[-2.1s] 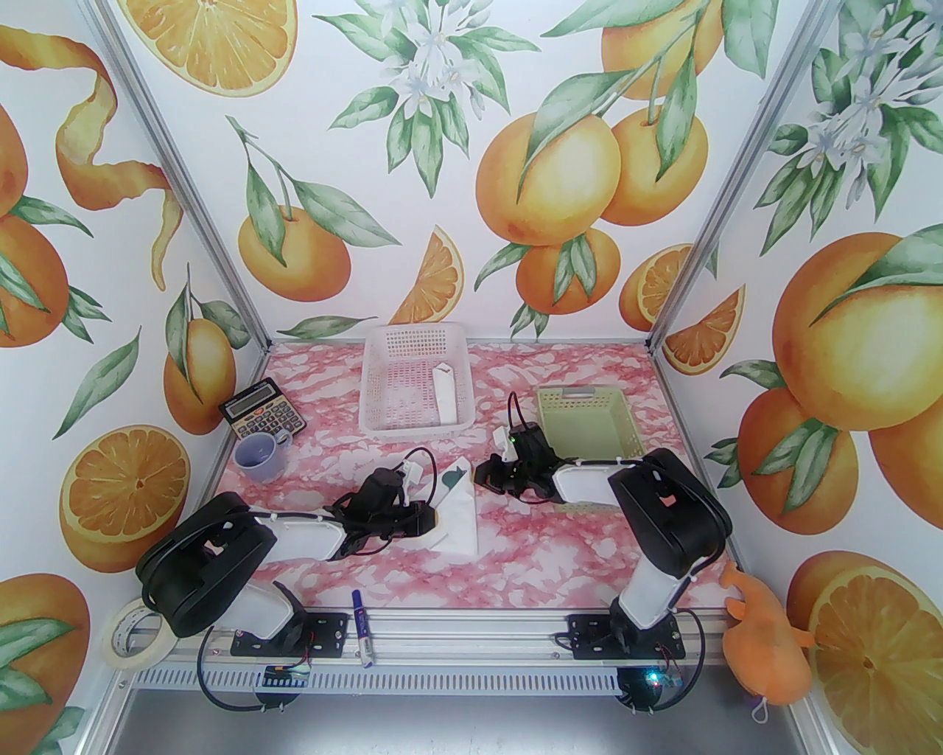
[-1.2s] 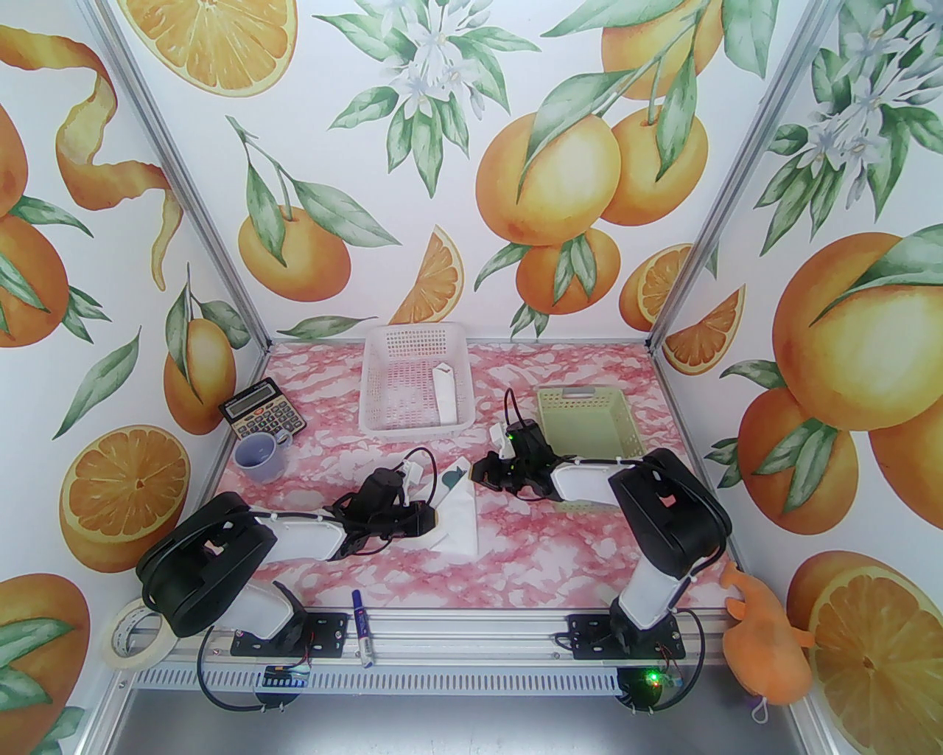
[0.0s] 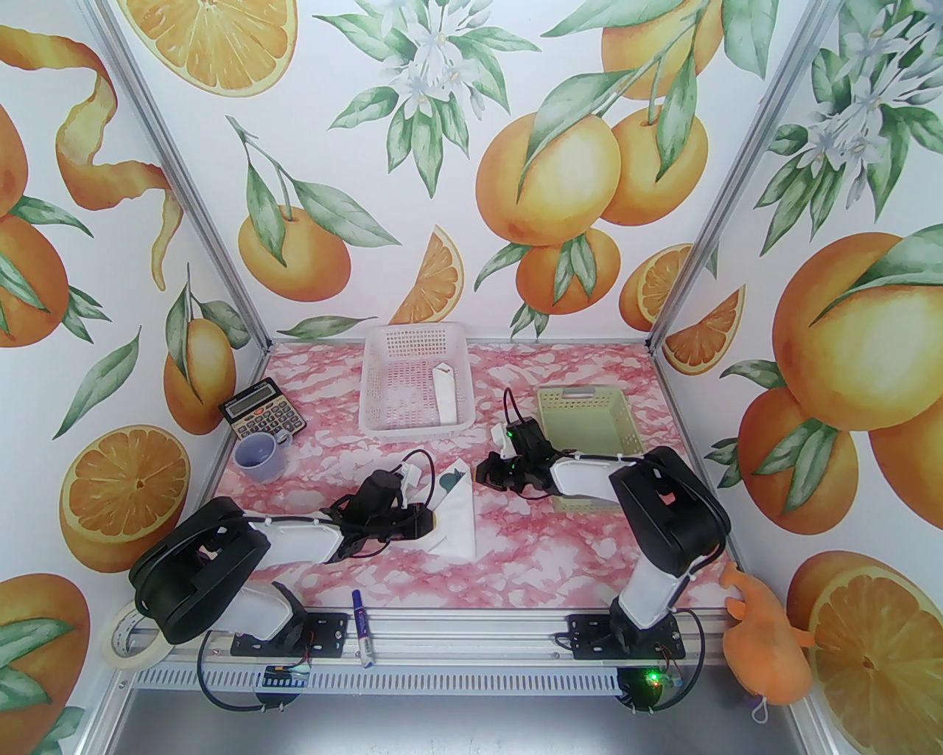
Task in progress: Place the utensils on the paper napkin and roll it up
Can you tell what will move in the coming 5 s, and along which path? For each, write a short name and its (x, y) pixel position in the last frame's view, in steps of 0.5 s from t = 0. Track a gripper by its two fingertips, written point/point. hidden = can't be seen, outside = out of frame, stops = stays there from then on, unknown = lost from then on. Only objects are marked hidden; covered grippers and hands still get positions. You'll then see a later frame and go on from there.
right gripper: (476, 473)/(479, 482) (476, 485)/(479, 494) (471, 513)/(474, 523) (467, 541)/(470, 552) (467, 552)/(470, 560) (474, 554)/(476, 563) (471, 540)/(472, 549) (470, 538)/(473, 546) (471, 534)/(473, 542) (462, 520)/(464, 529) (449, 516)/(452, 524)

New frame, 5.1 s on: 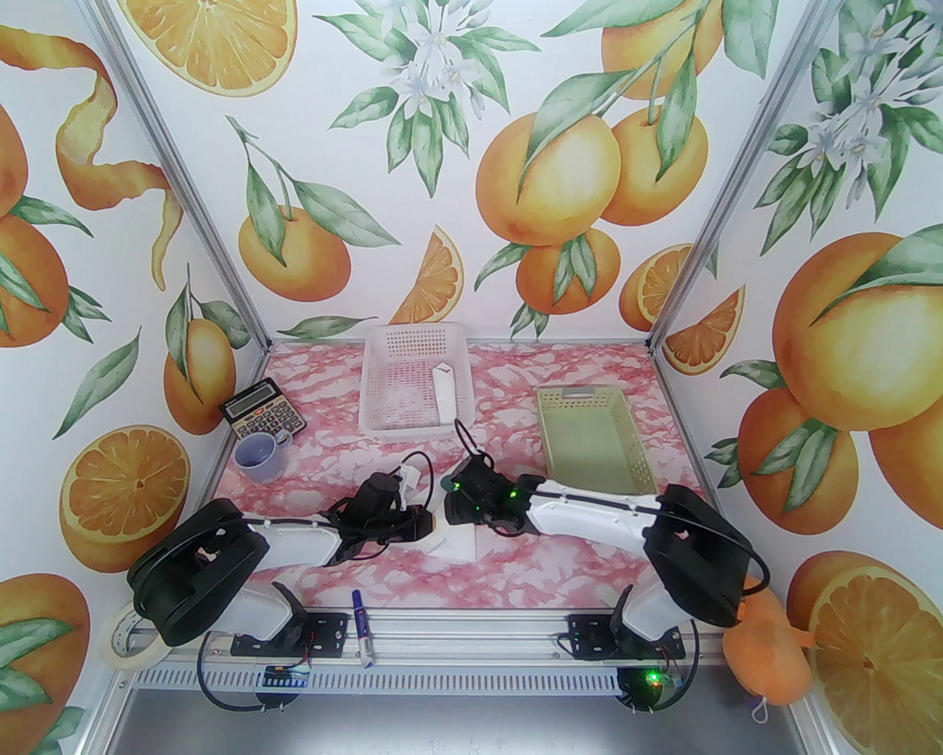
right gripper: (446, 515)/(449, 524) (436, 519)/(441, 529) (439, 521)/(443, 531) (443, 522)/(448, 532) (448, 522)/(452, 532) (449, 509)/(454, 519) (444, 509)/(448, 519) (446, 510)/(449, 521) (449, 487)/(452, 497) (472, 527)/(474, 537) (479, 544)/(481, 554)

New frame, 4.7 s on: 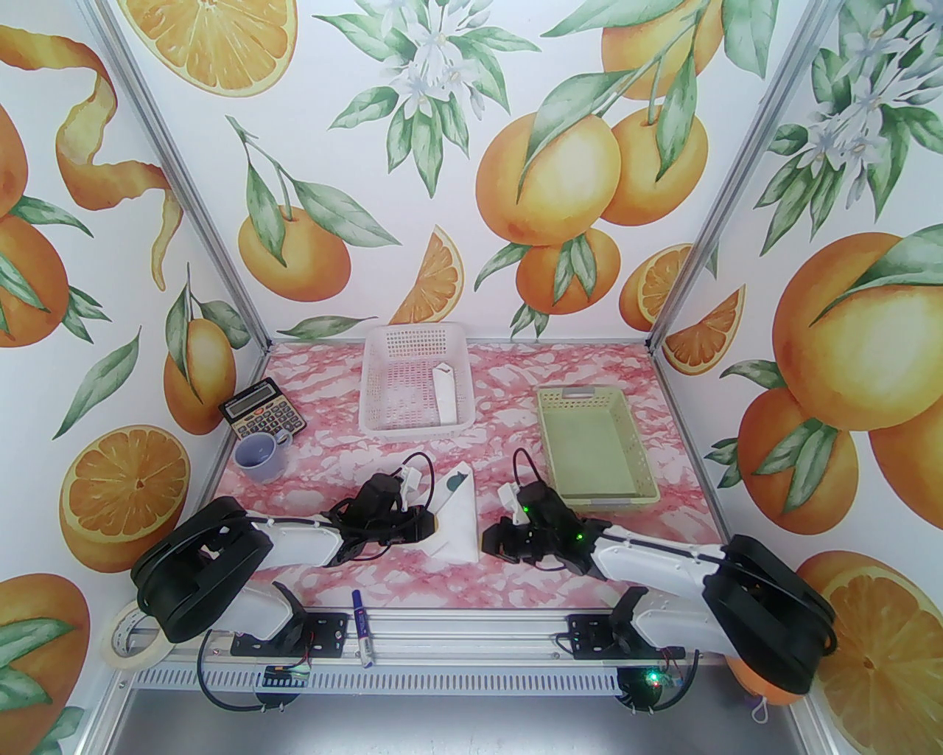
left gripper: (438, 518)/(426, 540) (438, 518)/(426, 540) (438, 518)/(426, 540) (437, 518)/(425, 540) (431, 520)/(421, 542) (408, 510)/(399, 531) (398, 509)/(391, 526) (399, 515)/(394, 526) (407, 515)/(404, 524) stops

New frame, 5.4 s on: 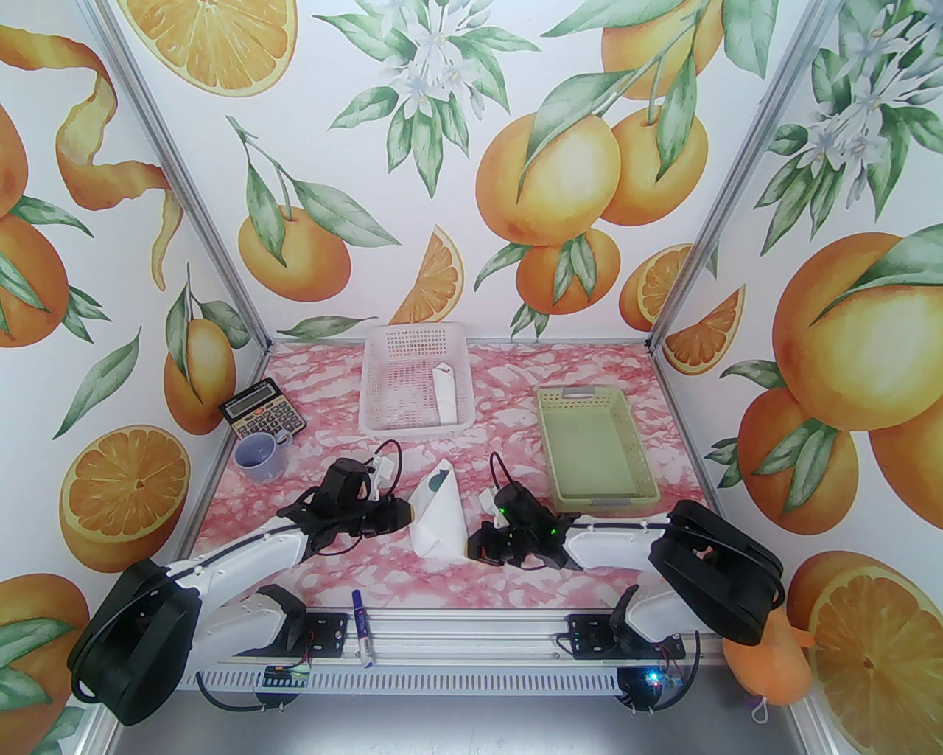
white paper napkin: (438, 516) (441, 515) (445, 514) (448, 512) (451, 511) stops
left gripper: (411, 515)/(408, 524) (428, 509)/(425, 517) (445, 504)/(443, 511) (458, 500)/(455, 507) (466, 496)/(463, 503) (469, 494)/(467, 501) stops
right gripper: (466, 549)/(469, 557) (465, 548)/(468, 557) (464, 547)/(467, 557) (464, 547)/(467, 557) (464, 547)/(467, 557) (463, 547)/(466, 557) (464, 547)/(467, 557) (466, 546)/(470, 556) (467, 536)/(483, 551) (467, 529)/(493, 547) (465, 536)/(489, 551)

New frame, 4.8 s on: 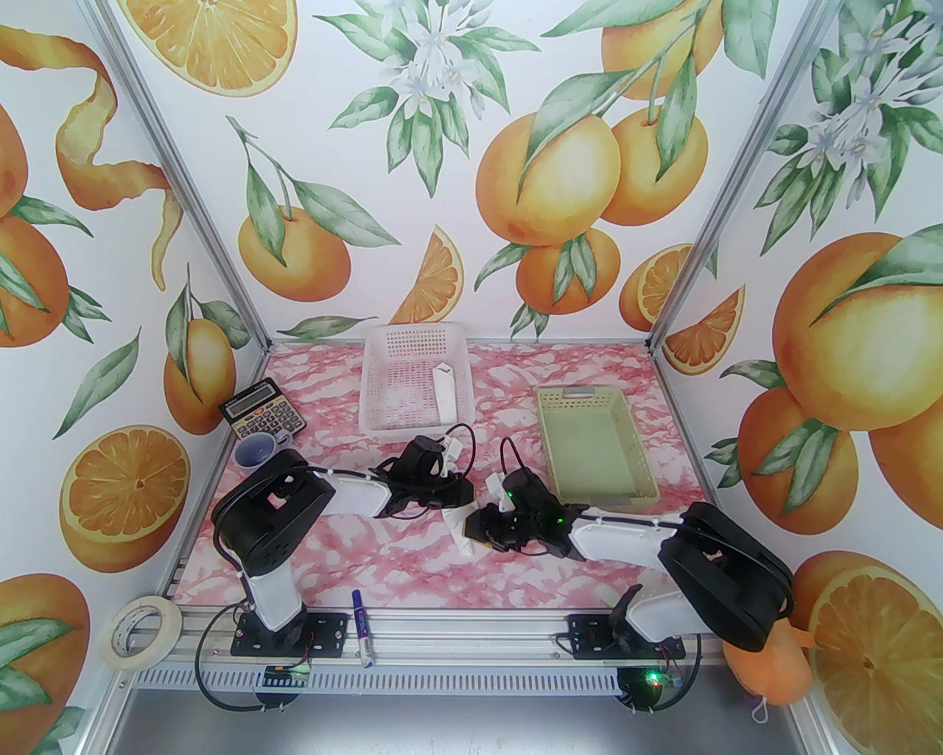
left gripper: (473, 495)/(470, 503) (474, 495)/(471, 503) (475, 490)/(472, 498) (470, 467)/(467, 481) (447, 472)/(444, 486) (457, 497)/(451, 513) (463, 494)/(457, 511) stops

